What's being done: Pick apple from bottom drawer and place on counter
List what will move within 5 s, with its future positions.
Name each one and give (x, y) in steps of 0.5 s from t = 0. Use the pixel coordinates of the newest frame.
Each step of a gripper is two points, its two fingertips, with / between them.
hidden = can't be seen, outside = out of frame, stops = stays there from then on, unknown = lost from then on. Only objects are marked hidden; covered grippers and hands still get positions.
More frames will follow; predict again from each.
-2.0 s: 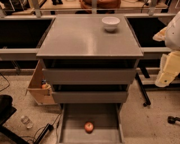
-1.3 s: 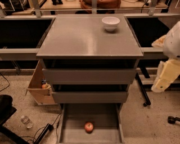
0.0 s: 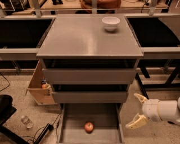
white gripper with yellow fingers: (127, 127)/(134, 94) (123, 124)/(132, 94) (119, 122)/(129, 95) (115, 125)/(123, 100) (110, 128)/(118, 104) (108, 128)/(115, 105) (103, 129)/(108, 107) (99, 131)/(102, 109) (95, 132)/(97, 112) (93, 134)/(95, 114) (90, 135)/(91, 117)

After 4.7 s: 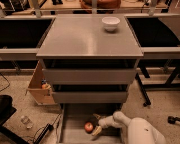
red apple: (89, 127) (89, 127) (89, 128) (88, 128) (89, 128) (94, 125) (101, 124) (105, 121) (107, 113) (109, 107) (108, 104)
white gripper with yellow fingers: (93, 135)/(94, 114) (89, 135)/(89, 119) (87, 135)/(87, 121) (86, 134)/(86, 123) (87, 133)/(87, 122) (91, 131)/(92, 120) (97, 130)/(98, 117) (101, 128)/(101, 115) (104, 119)/(104, 106) (105, 113)/(106, 100) (104, 110)/(105, 97)

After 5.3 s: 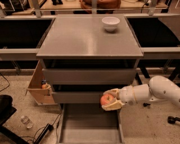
red apple: (107, 101) (101, 76) (95, 52) (91, 39) (87, 26) (85, 31) (82, 35) (80, 35) (76, 35) stops
white gripper with yellow fingers: (102, 107)/(104, 93) (95, 81)/(98, 69) (87, 56)/(92, 44) (84, 42)/(89, 32) (80, 28)/(85, 21) (78, 31)/(83, 26) (75, 35)/(80, 30) (73, 36)/(78, 30) (69, 37)/(75, 31) stops

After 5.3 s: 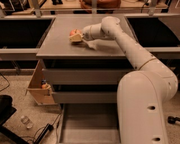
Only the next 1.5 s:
white gripper with yellow fingers: (69, 39)/(75, 30) (68, 40)/(77, 31) (66, 38)/(78, 29) (70, 27)/(81, 19)

